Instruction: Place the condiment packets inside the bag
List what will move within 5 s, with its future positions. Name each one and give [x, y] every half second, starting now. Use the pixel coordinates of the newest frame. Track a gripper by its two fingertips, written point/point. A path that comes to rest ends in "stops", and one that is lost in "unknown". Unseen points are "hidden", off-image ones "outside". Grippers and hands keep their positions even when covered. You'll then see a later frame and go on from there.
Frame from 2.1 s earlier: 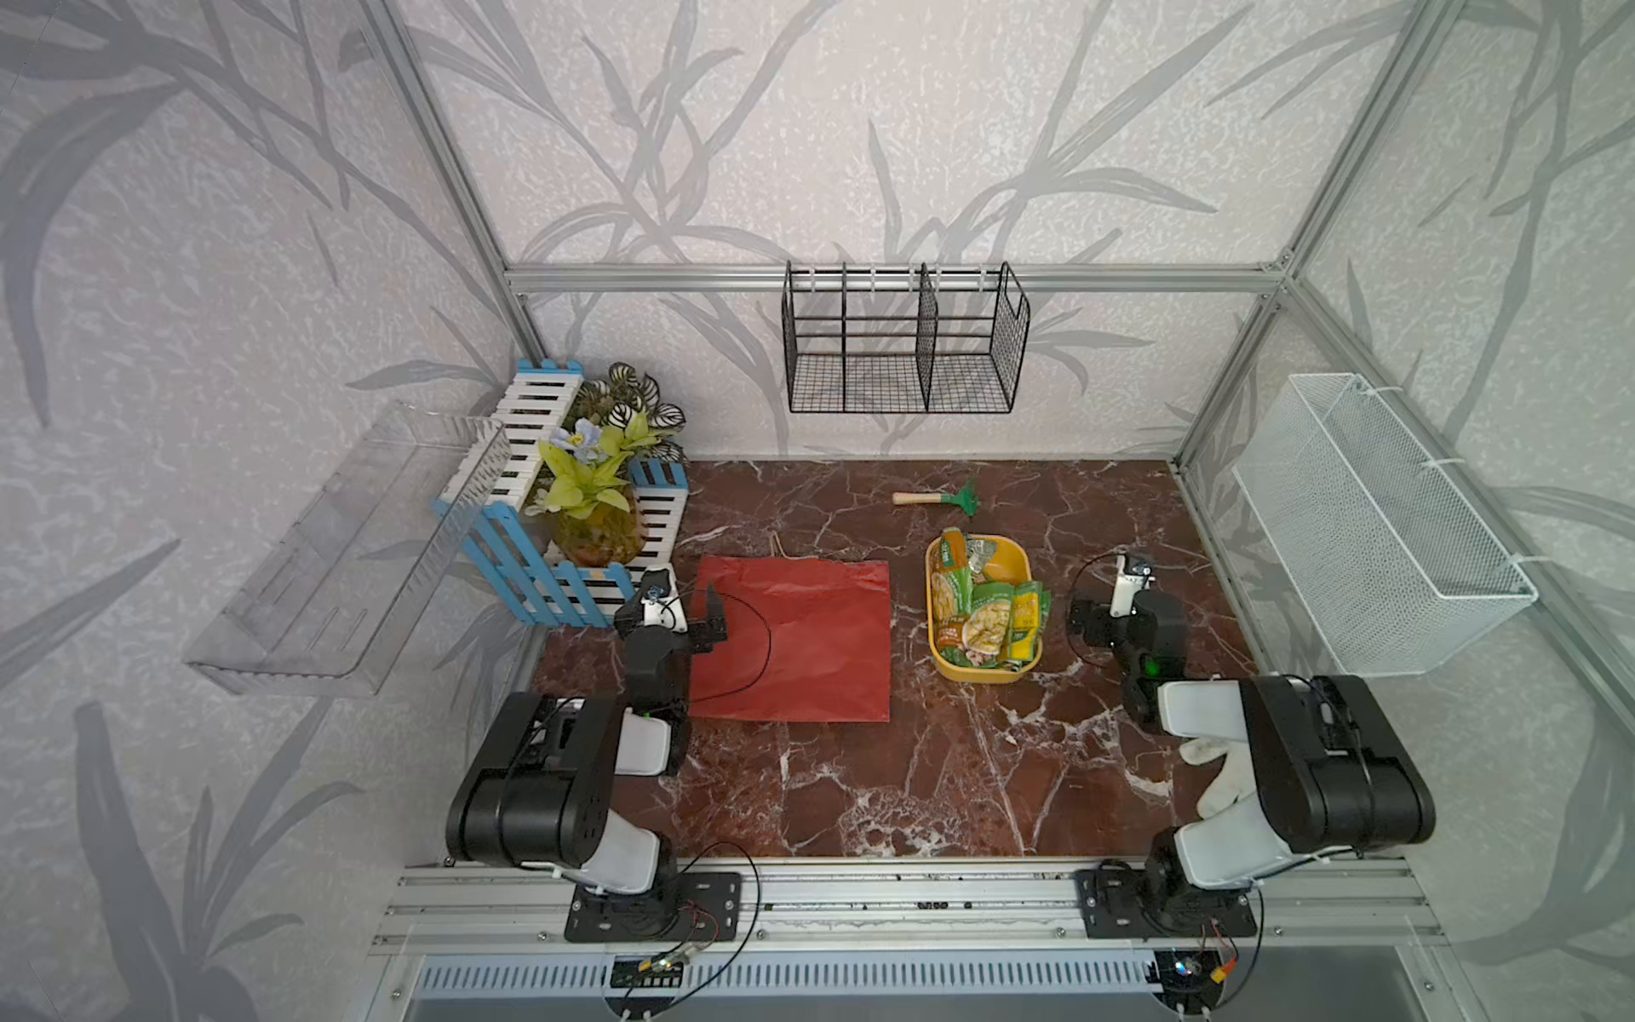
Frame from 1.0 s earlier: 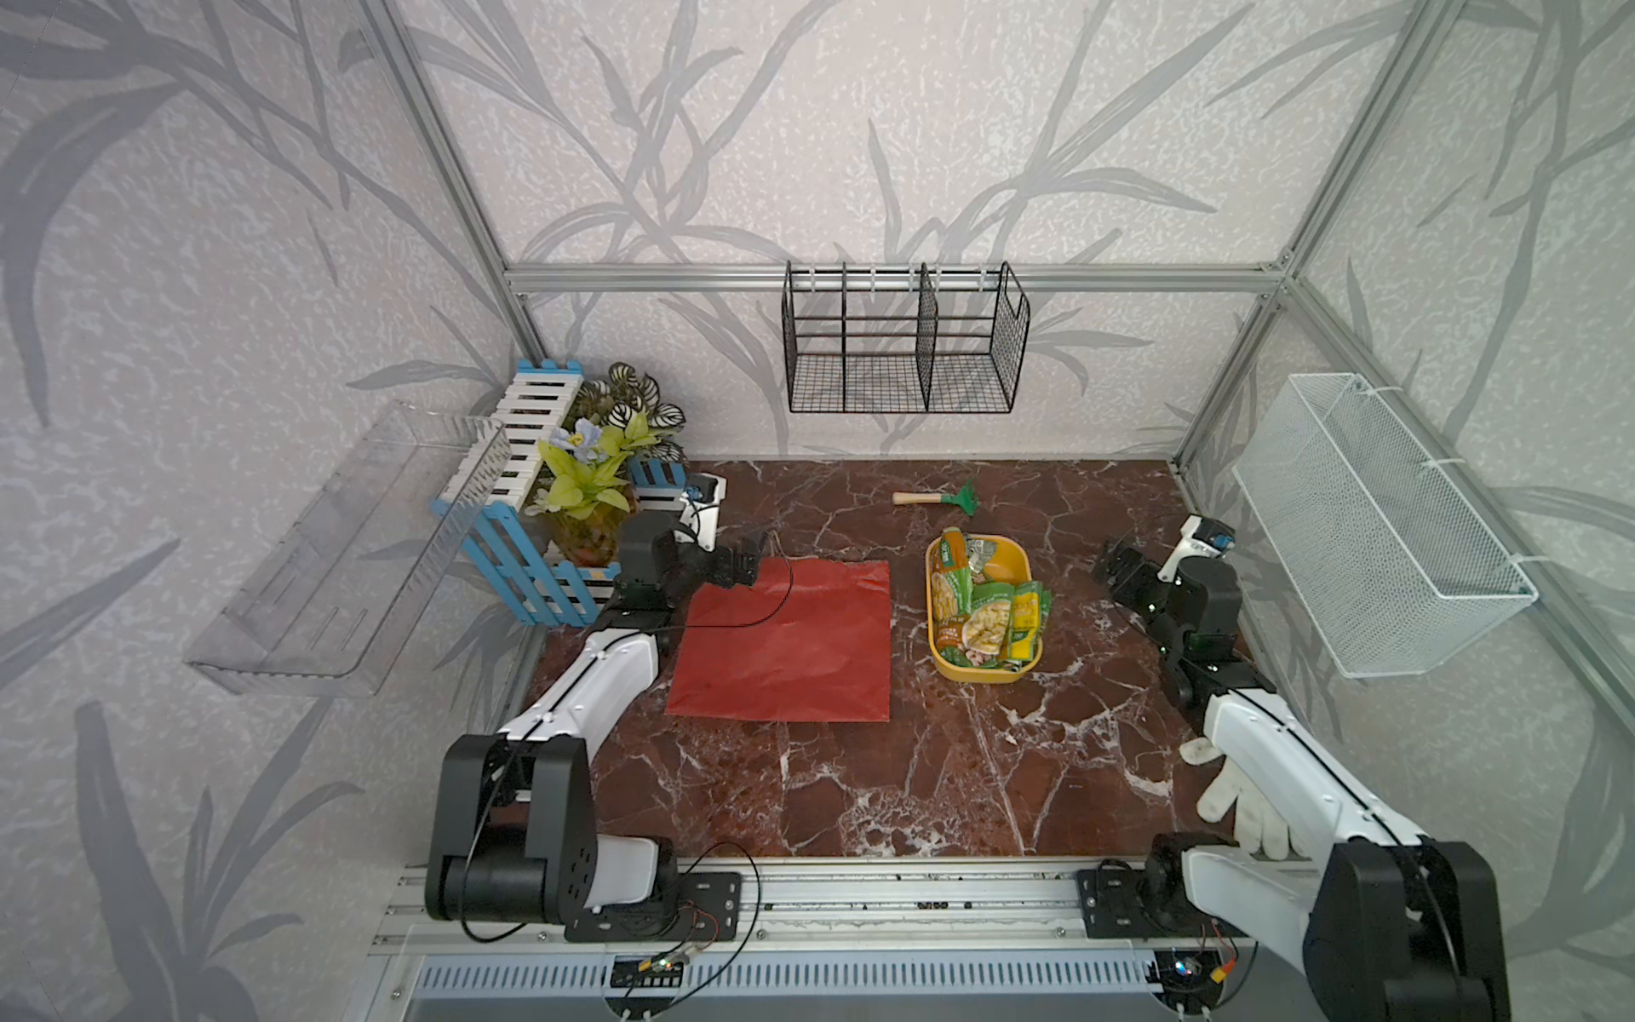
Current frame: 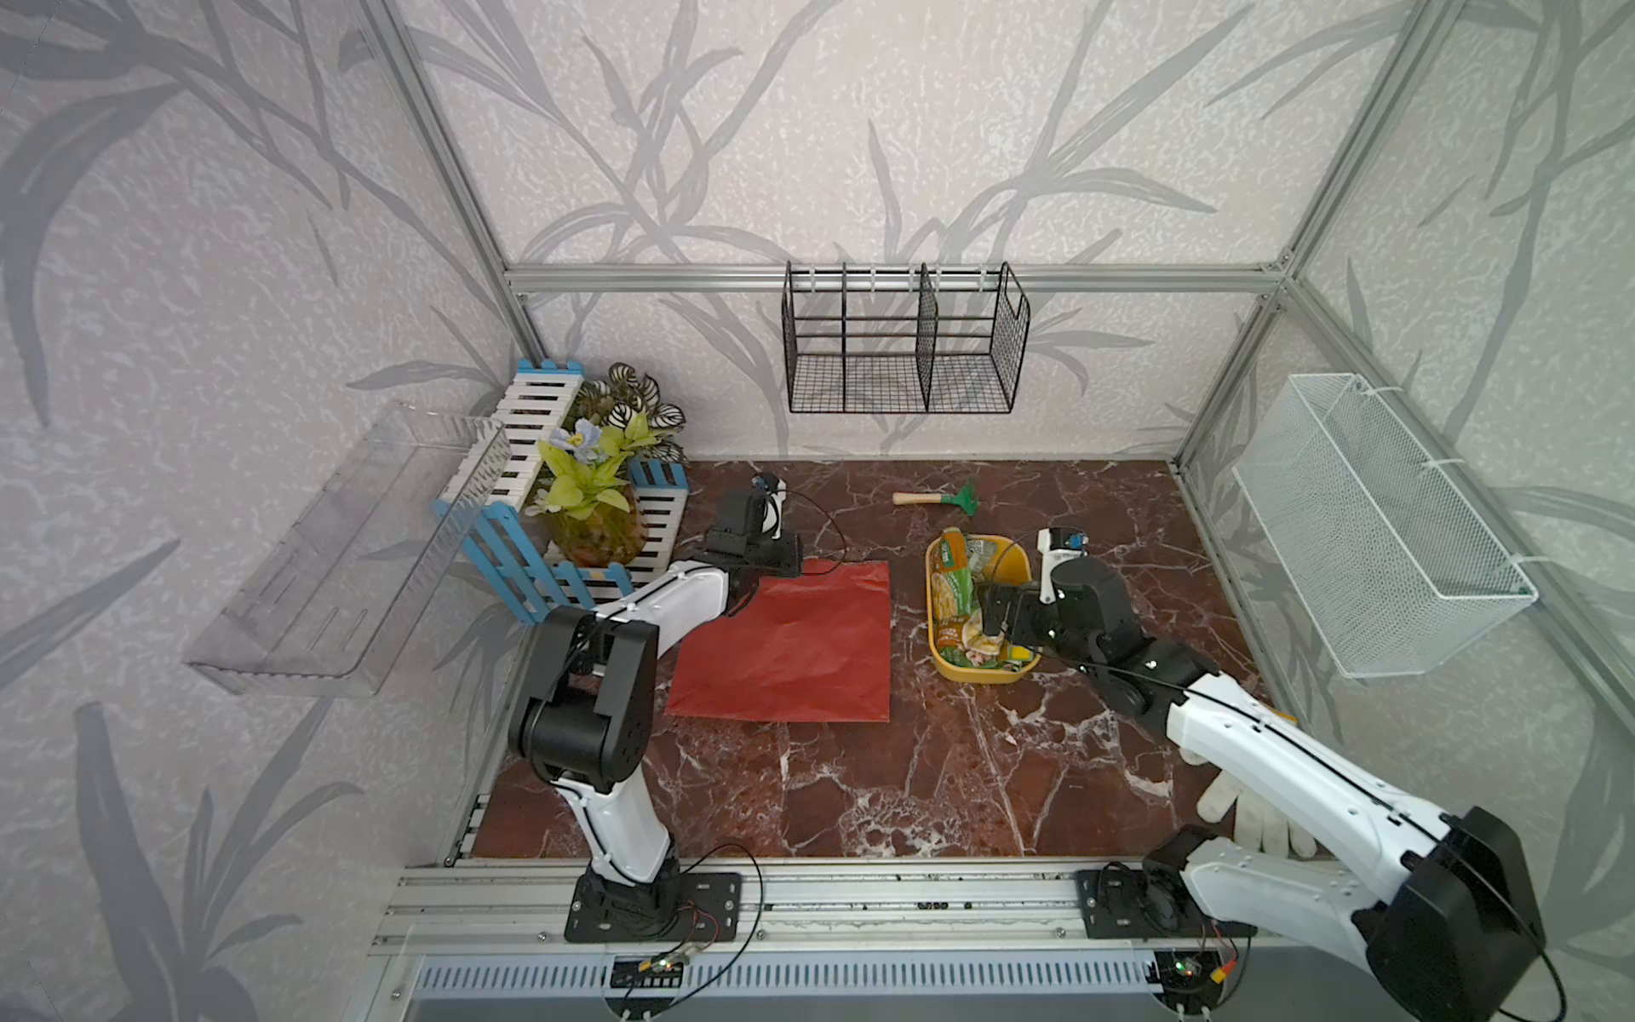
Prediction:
red paper bag: [782, 639] [811, 629] [816, 618] [823, 697] [826, 665] [843, 632] [867, 585] [877, 554] [863, 562] [827, 564] [819, 575]
left gripper: [800, 552]/[794, 565] [828, 530]/[821, 545] [805, 572]/[797, 583] [797, 626]/[789, 636] [806, 614]/[798, 624] [814, 590]/[807, 605] [817, 575]/[812, 599] [822, 586]/[813, 615] [825, 556]/[816, 585] [769, 585]/[762, 595] [753, 583]/[745, 593]
right gripper: [976, 621]/[976, 585] [969, 626]/[969, 590] [941, 600]/[938, 567] [893, 624]/[892, 597] [872, 665]/[877, 645] [885, 635]/[887, 625] [888, 597]/[891, 587] [893, 573]/[895, 563] [886, 573]/[888, 563] [884, 569]/[887, 559] [904, 584]/[909, 574]

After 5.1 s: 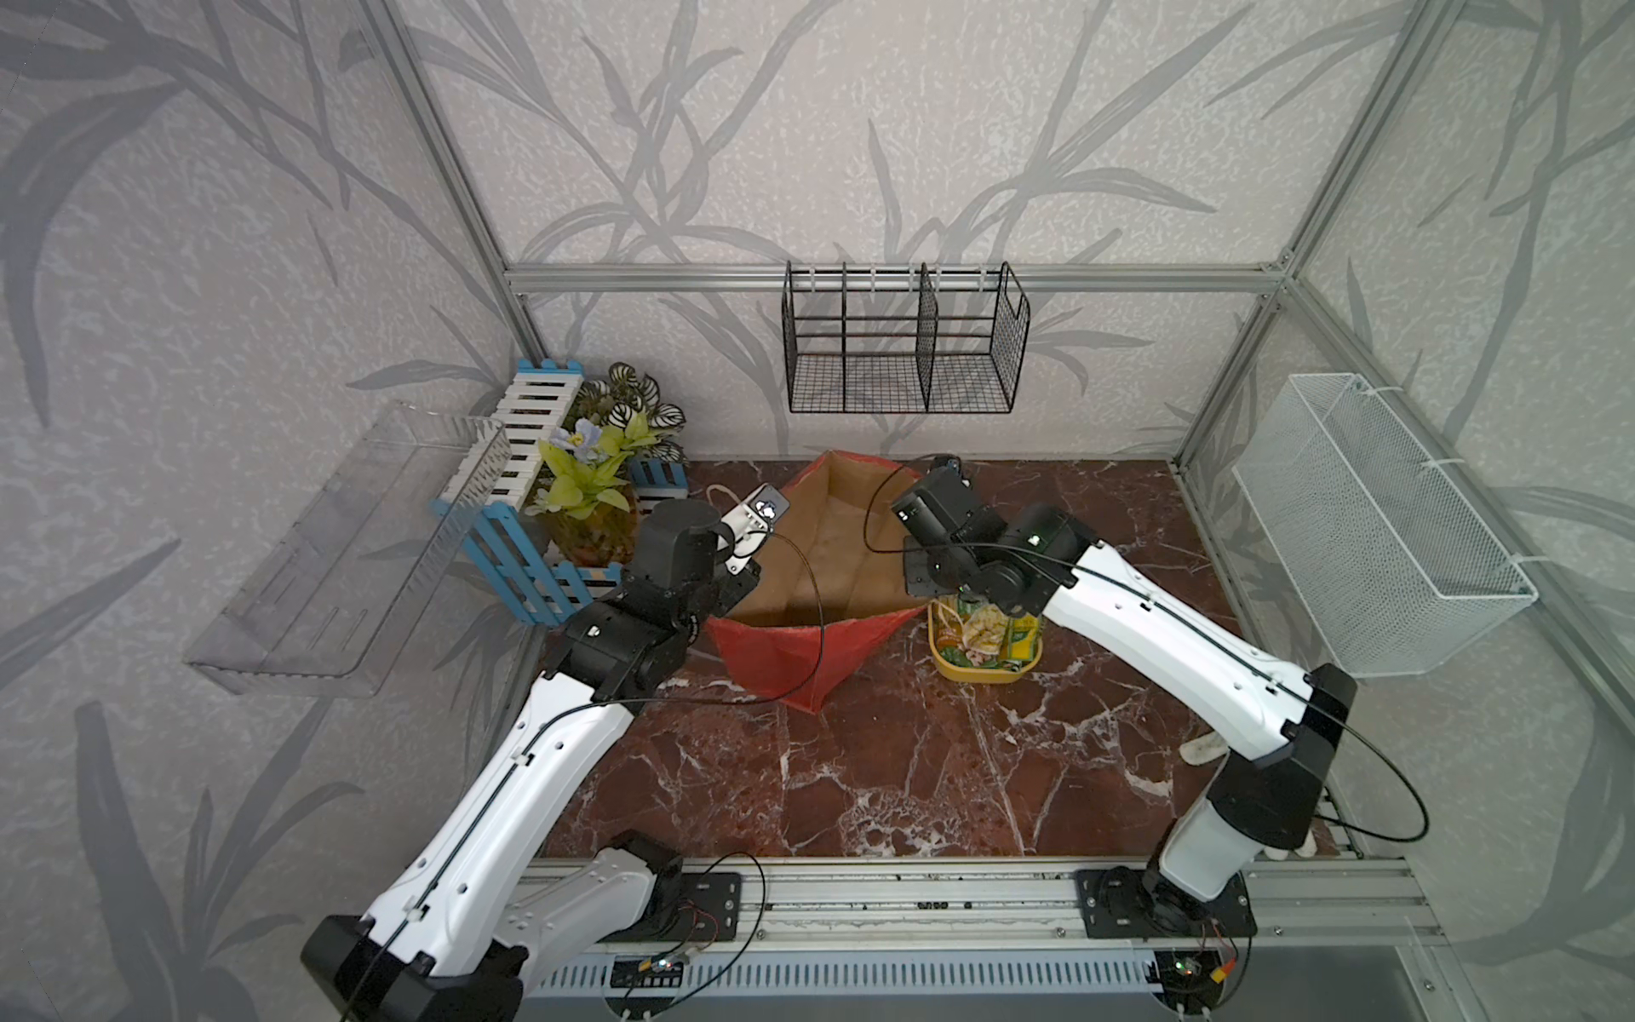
red paper bag: [817, 577] [875, 635] [885, 639] [903, 639] [907, 639] [899, 639] [884, 640] stops
orange-topped condiment packet: hidden hidden hidden hidden hidden hidden [955, 570] [955, 570] [955, 570] [962, 568] [1001, 541]
left gripper: [749, 583]/[741, 593] [767, 596]/[750, 628] [725, 562]/[711, 597] [737, 597]/[720, 631] [763, 620]/[745, 652] [776, 606]/[758, 635] [779, 585]/[761, 613] [745, 595]/[727, 621] [731, 617]/[713, 649] [731, 612]/[713, 650] [744, 623]/[725, 663]
right gripper: [910, 588]/[915, 577] [893, 591]/[895, 579] [883, 585]/[881, 560] [980, 564]/[976, 529] [1019, 619]/[1017, 587] [976, 685]/[978, 657] [927, 715]/[934, 689] [972, 645]/[978, 616] [969, 597]/[974, 566] [963, 584]/[966, 569] [996, 560]/[999, 547]

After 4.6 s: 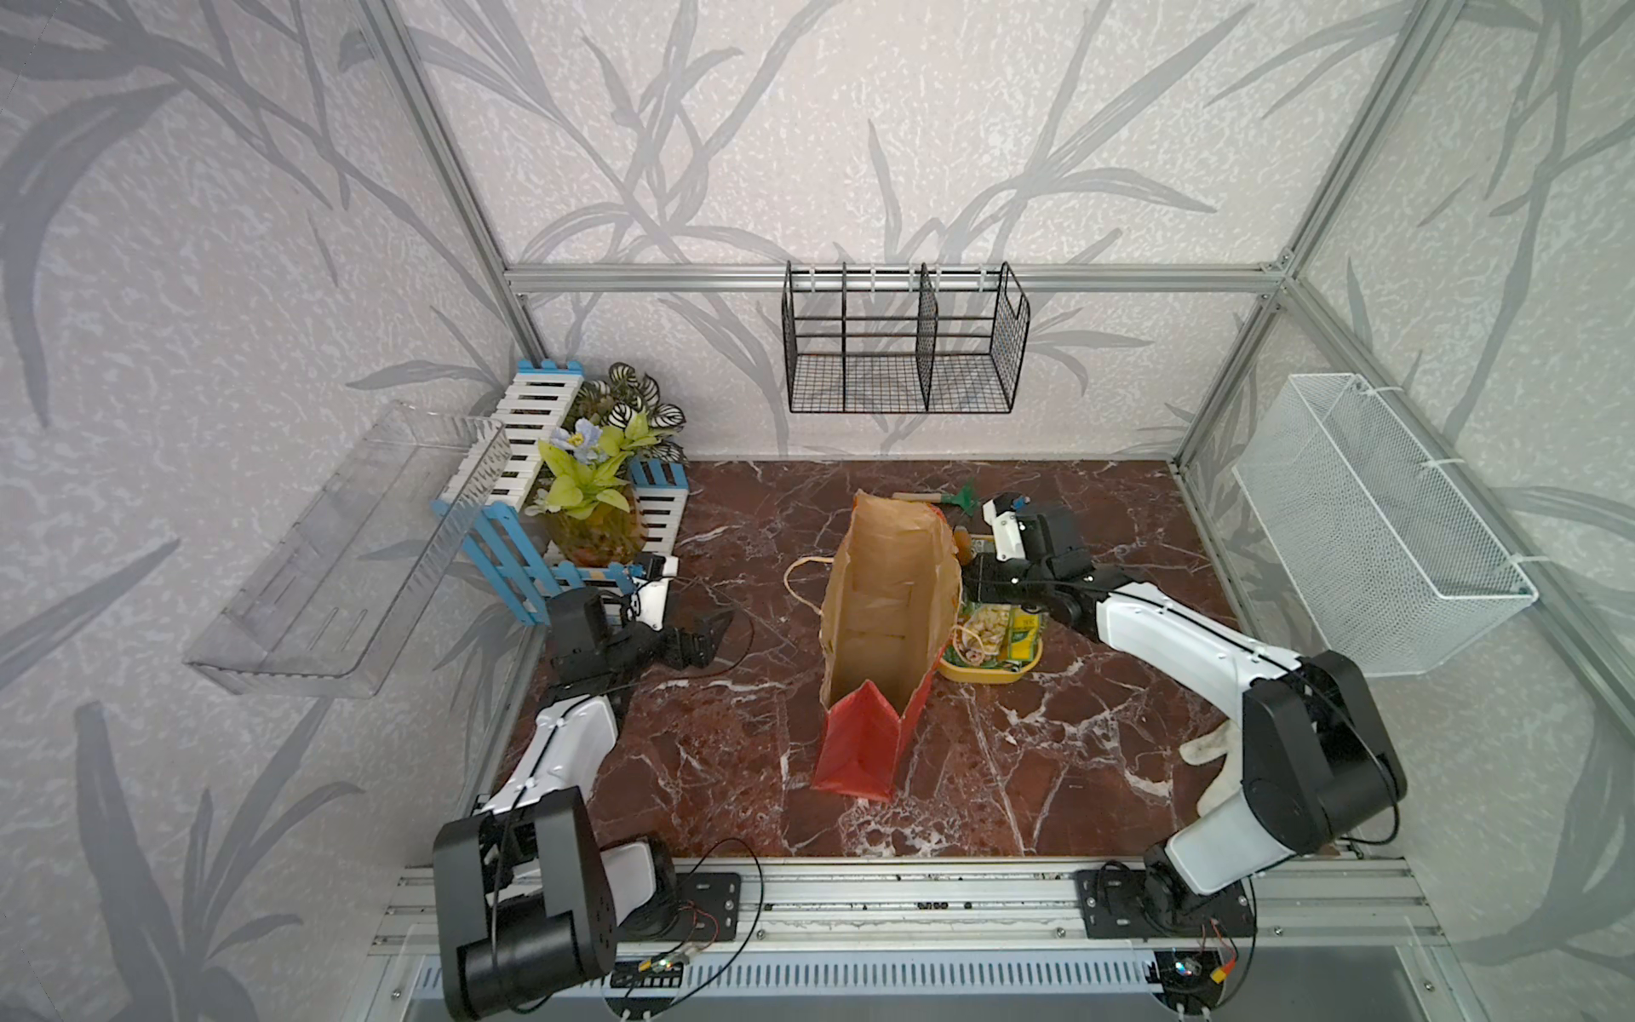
orange-topped condiment packet: [963, 567] [1007, 538] [974, 528] [898, 562] [866, 629] [861, 649] stops
right gripper: [963, 583]/[966, 570] [1001, 556]/[1004, 544] [968, 547]/[971, 534] [894, 576]/[897, 561] [916, 567]/[911, 537] [1009, 558]/[1014, 526] [1005, 590]/[1014, 561] [976, 629]/[984, 601] [976, 633]/[982, 611] stops

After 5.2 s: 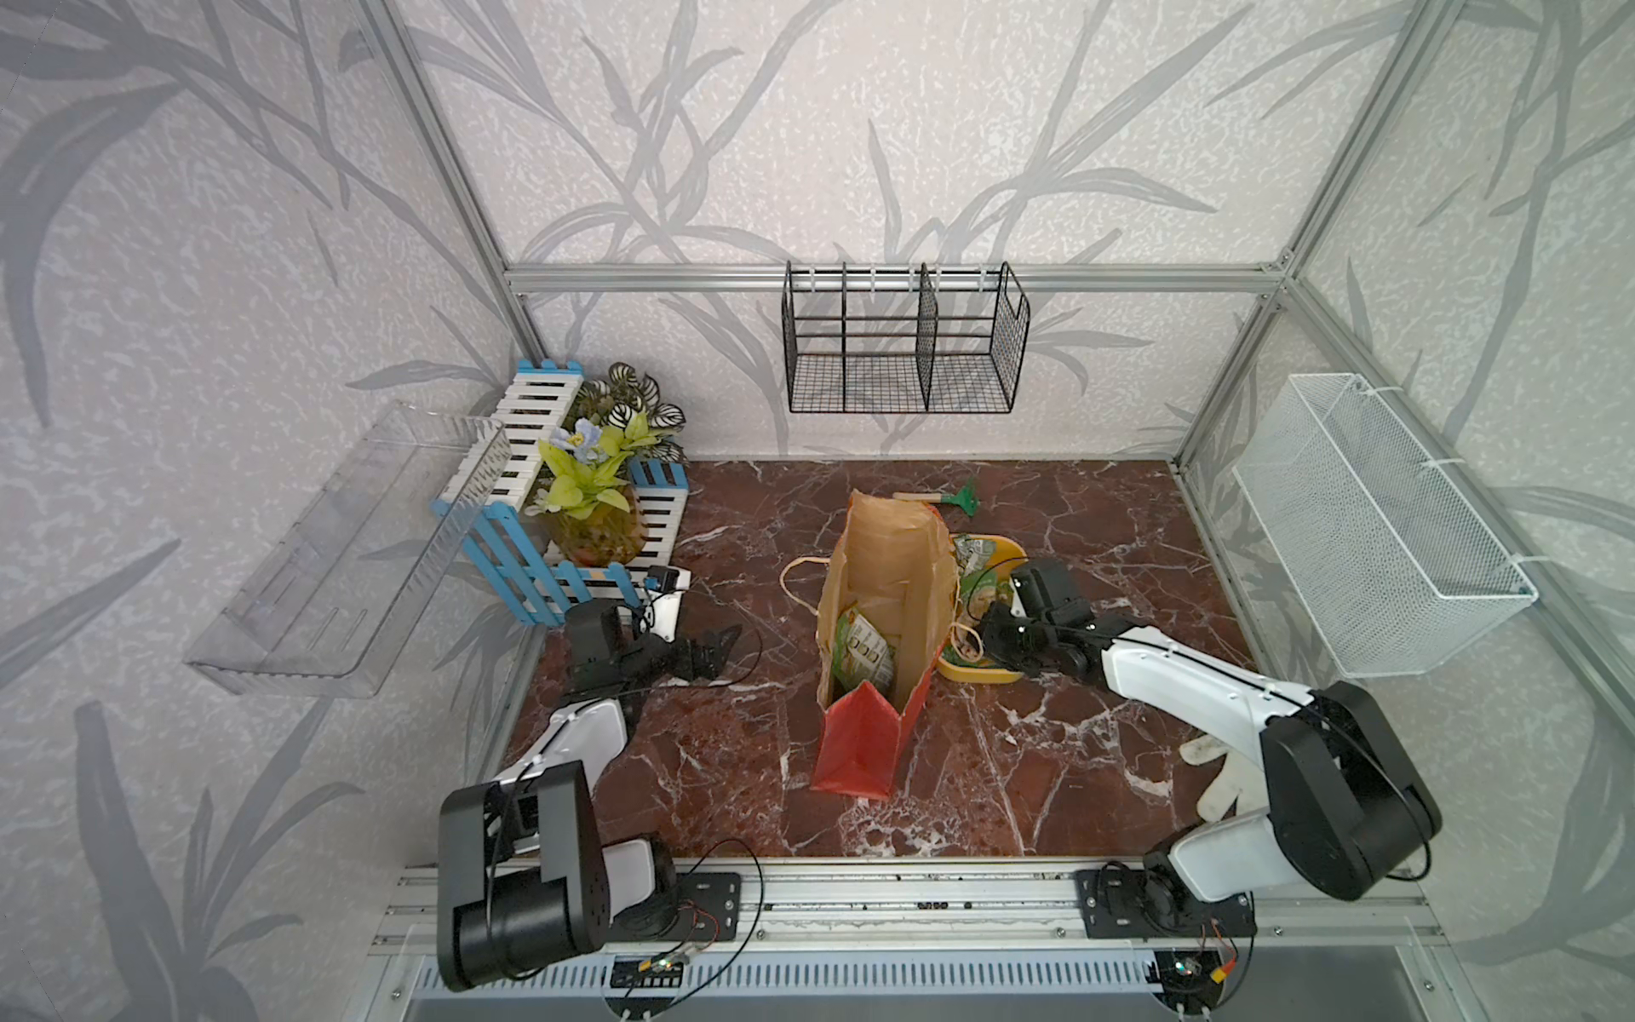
green and orange condiment packet: [978, 611] [991, 561] [1033, 507] [977, 495] [895, 606] [884, 621] stops
right gripper: [978, 631]/[984, 621] [999, 600]/[1003, 590] [1042, 562]/[1044, 549] [994, 535]/[996, 520] [919, 566]/[920, 539] [1029, 552]/[1034, 522] [1031, 603]/[1040, 575] [1016, 630]/[1026, 603] [1015, 637]/[1023, 614] [1012, 633]/[1018, 618] [1030, 608]/[1033, 597]

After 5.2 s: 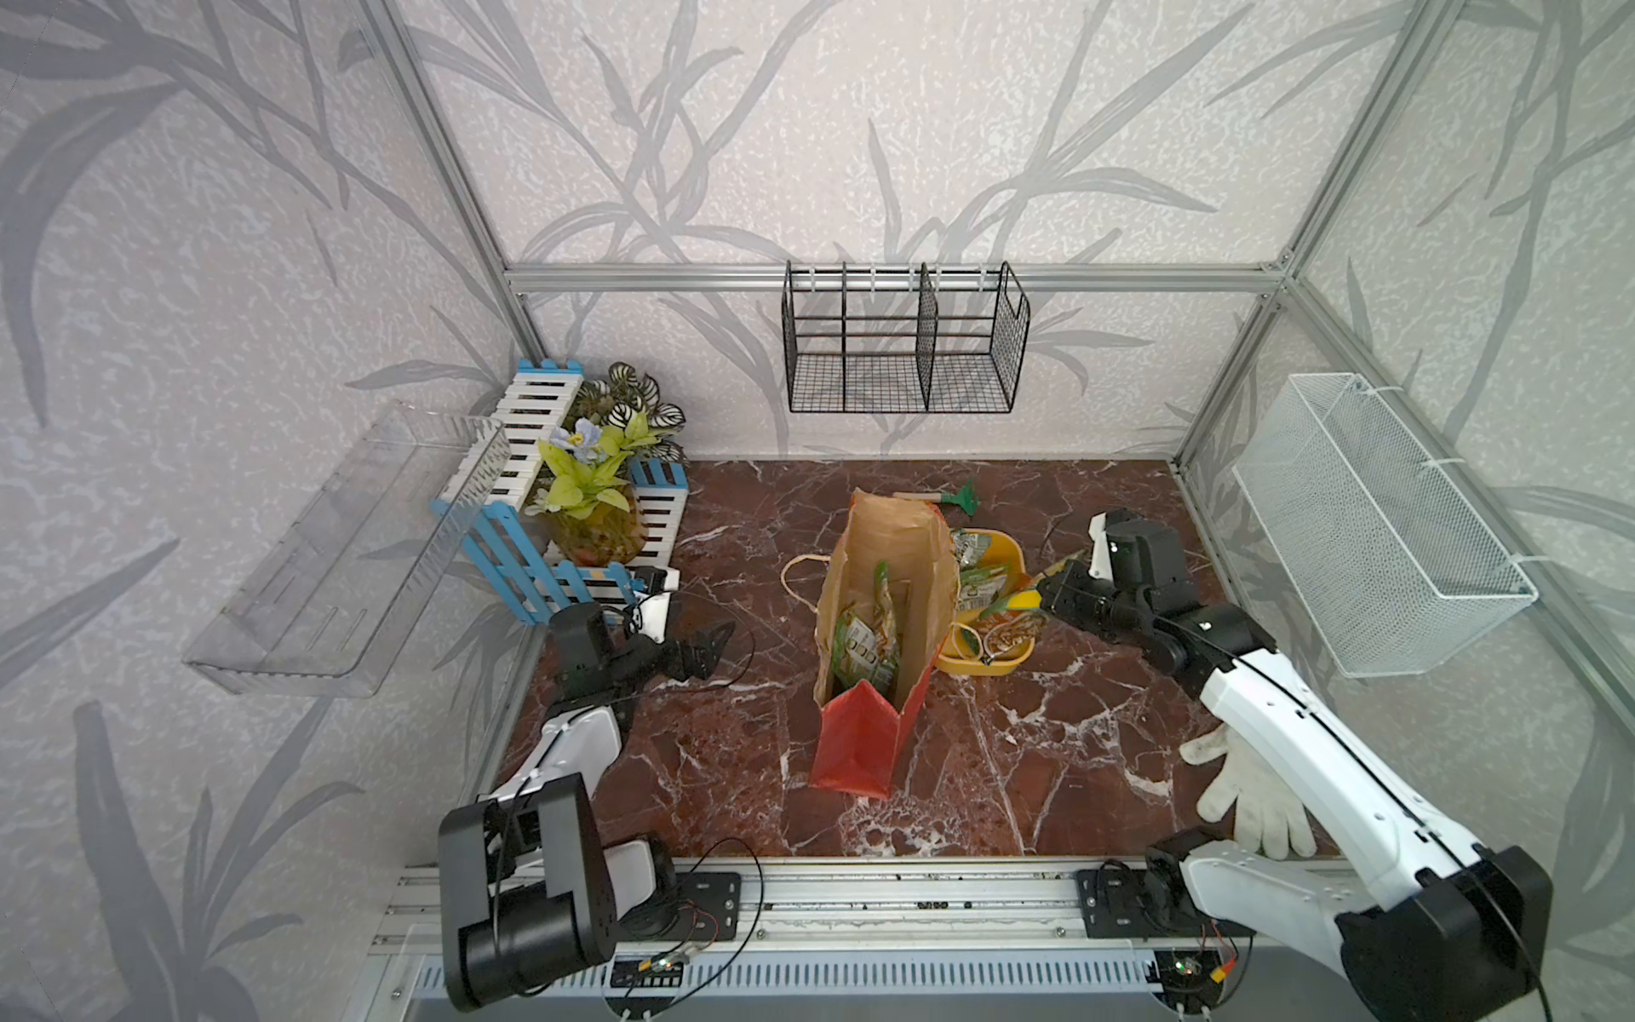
yellow and green condiment packet: [1012, 598] [995, 560] [946, 547] [880, 577] [871, 613] [871, 634] stops
green soup-picture condiment packet: [978, 595] [978, 595] [978, 595] [978, 595] [978, 595] [978, 595] [978, 595] [978, 595] [979, 590] [986, 558] [966, 522]
right gripper: [1037, 598]/[1040, 588] [1023, 549]/[1025, 537] [968, 528]/[970, 515] [887, 550]/[888, 534] [910, 555]/[910, 528] [1016, 542]/[1021, 509] [1003, 554]/[1013, 526] [970, 568]/[982, 545] [975, 564]/[983, 552] [1003, 536]/[1007, 525] [985, 514]/[987, 501]

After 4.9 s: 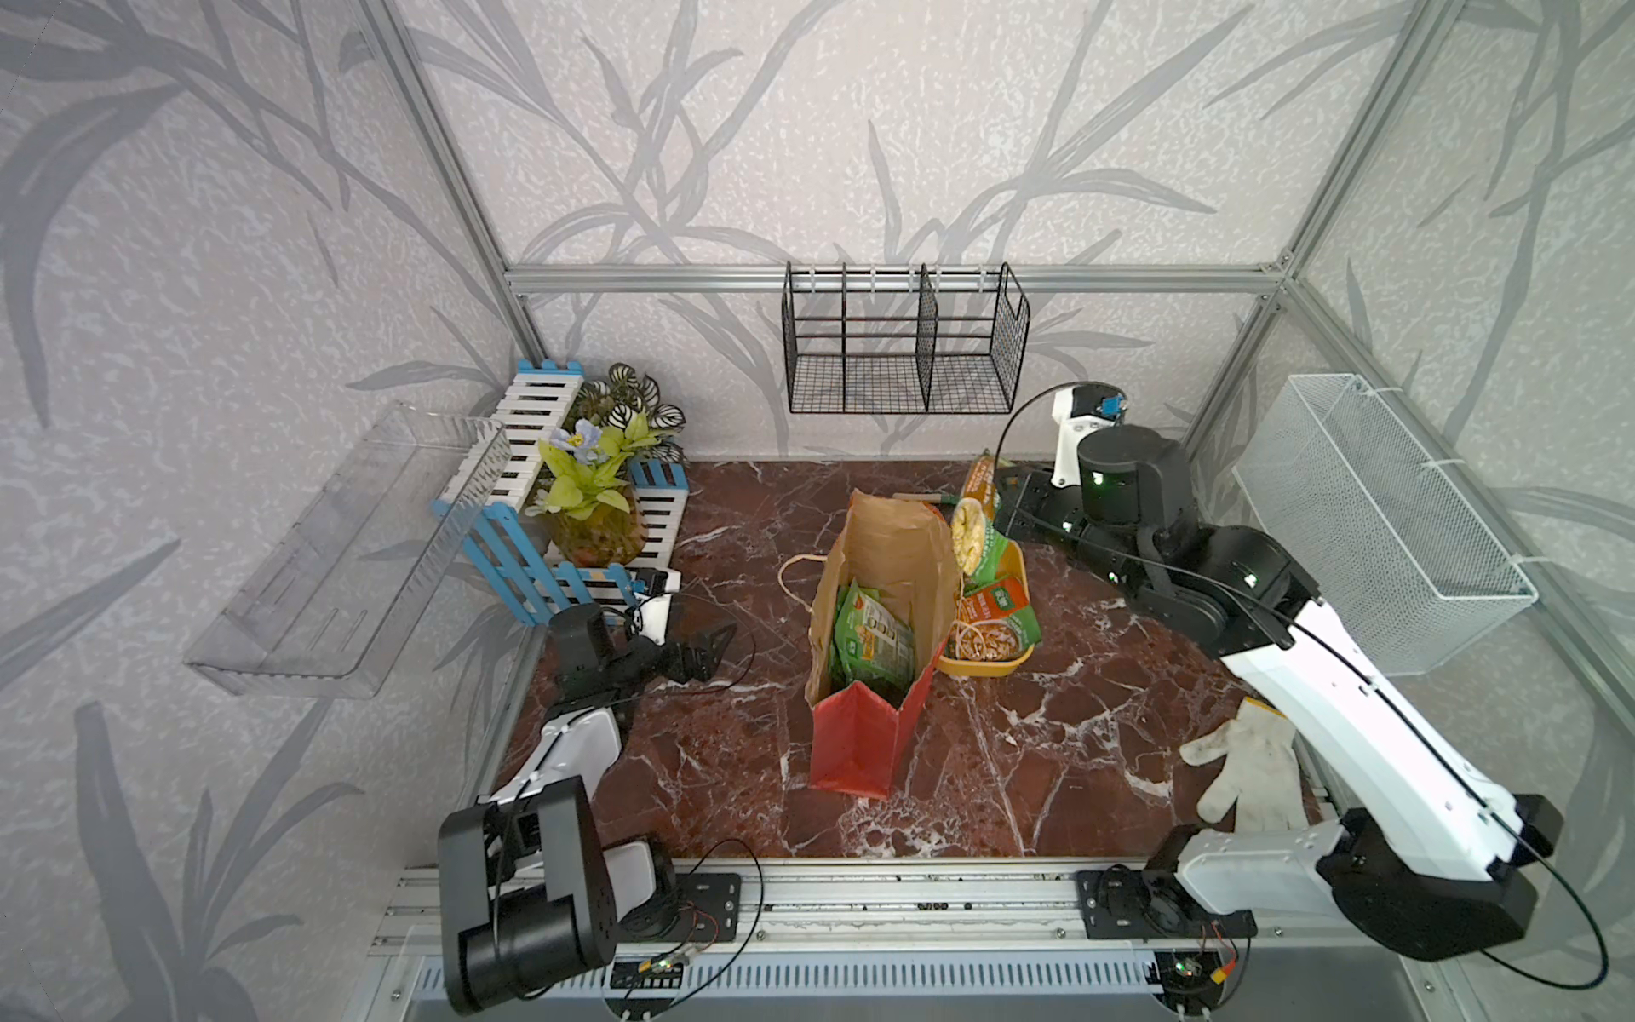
green soup-picture condiment packet: [976, 519] [904, 547] [903, 572] [884, 631] stops
red and green condiment packet: [991, 621] [991, 621] [991, 621] [991, 621] [991, 621] [991, 621] [990, 621] [986, 620] [987, 612] [1010, 578] [1012, 542]
right gripper: [996, 511]/[999, 498] [910, 534]/[912, 521] [898, 559]/[897, 530] [956, 547]/[950, 511] [1029, 582]/[1039, 549] [999, 574]/[1005, 545] [985, 575]/[990, 549] [985, 580]/[989, 561] [991, 574]/[994, 561] [1016, 542]/[1018, 529] [1032, 511]/[1035, 498]

